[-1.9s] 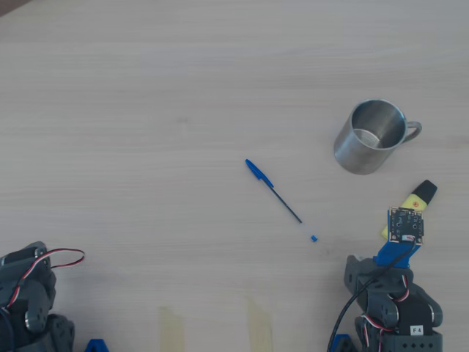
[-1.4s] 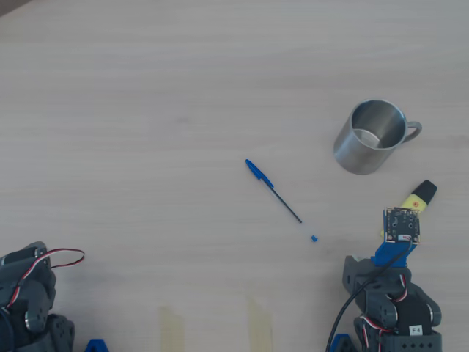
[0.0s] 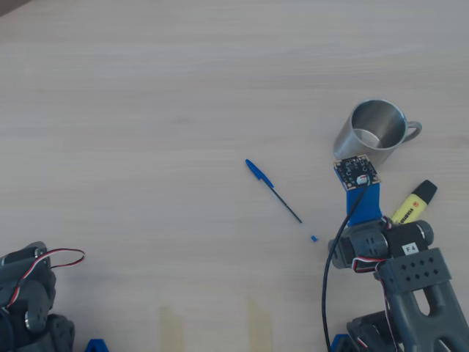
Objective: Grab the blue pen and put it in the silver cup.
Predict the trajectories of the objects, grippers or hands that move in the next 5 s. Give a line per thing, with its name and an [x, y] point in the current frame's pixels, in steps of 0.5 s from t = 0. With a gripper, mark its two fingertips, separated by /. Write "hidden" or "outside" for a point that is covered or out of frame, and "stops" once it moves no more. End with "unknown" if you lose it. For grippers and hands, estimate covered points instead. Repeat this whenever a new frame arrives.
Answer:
blue pen: [281, 200] [281, 200] [281, 200] [281, 200] [281, 200] [281, 200] hidden hidden hidden [276, 204] [271, 207]
gripper: [337, 242]/[360, 255] [314, 216]/[339, 225] [293, 204]/[318, 207] [281, 195]/[306, 196] [269, 192]/[294, 192] [253, 188]/[277, 187] [251, 187]/[274, 187] [256, 198]/[279, 199] [260, 202]/[282, 204] [260, 205]/[282, 208] [261, 206]/[264, 206]

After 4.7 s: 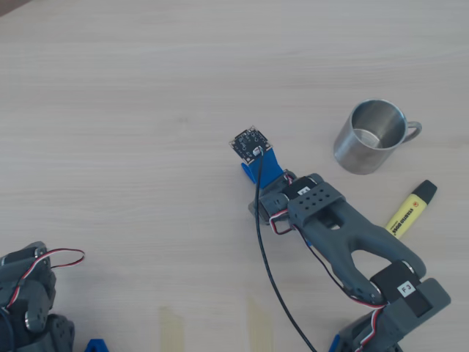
blue pen: [276, 204] [268, 210] [268, 210] [272, 219] [268, 207] [258, 186] [256, 162] [265, 134] [311, 101] [358, 82] [390, 78]
gripper: [261, 206]/[272, 208] [261, 206]/[264, 206] [261, 205]/[263, 206] [262, 206]/[265, 206] [257, 194]/[259, 194] [250, 173]/[252, 173] [250, 153]/[253, 153] [266, 124]/[268, 124] [321, 90]/[322, 90] [364, 78]/[366, 77] [396, 73]/[397, 73]

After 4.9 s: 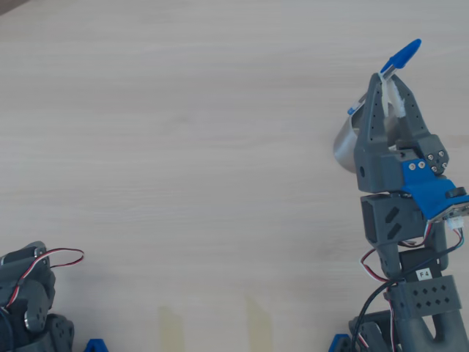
blue pen: [385, 76] [410, 83] [415, 83] [395, 80] [394, 74] [395, 79] [389, 91] [382, 107] [379, 119] [377, 125] [376, 125]
gripper: [390, 72]/[392, 72] [420, 79]/[422, 79] [422, 76]/[424, 77] [402, 69]/[403, 70] [403, 65]/[404, 66] [403, 70]/[404, 71] [397, 79]/[398, 80] [388, 100]/[389, 101] [384, 109]/[385, 111] [381, 117]/[383, 118] [381, 117]/[382, 118]

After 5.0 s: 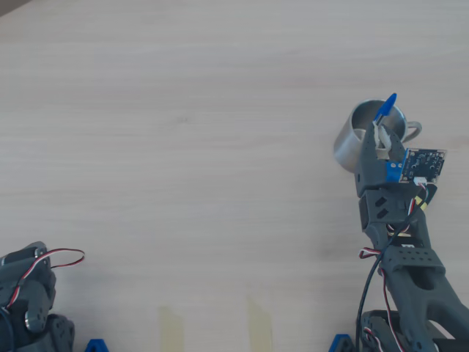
blue pen: [376, 125] [376, 125] [374, 132] [374, 133] [374, 133] [369, 130] [362, 123] stops
gripper: [381, 117]/[382, 118] [381, 117]/[382, 118] [379, 121]/[381, 122] [378, 126]/[379, 127] [378, 126]/[379, 127] [377, 126]/[380, 128] [381, 115]/[398, 128] [383, 114]/[405, 130] [375, 117]/[396, 134] [374, 121]/[394, 140] [375, 139]/[391, 158]

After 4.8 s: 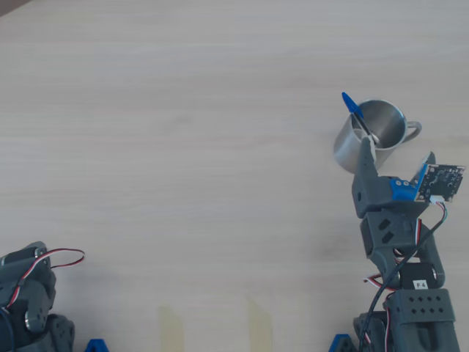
gripper: [375, 131]/[395, 150] [372, 156]/[388, 175] [372, 168]/[388, 188] [367, 183]/[383, 203] [361, 208]/[380, 229] [358, 232]/[379, 255] [359, 251]/[381, 275] [364, 251]/[370, 258] [367, 253]/[367, 253] stops

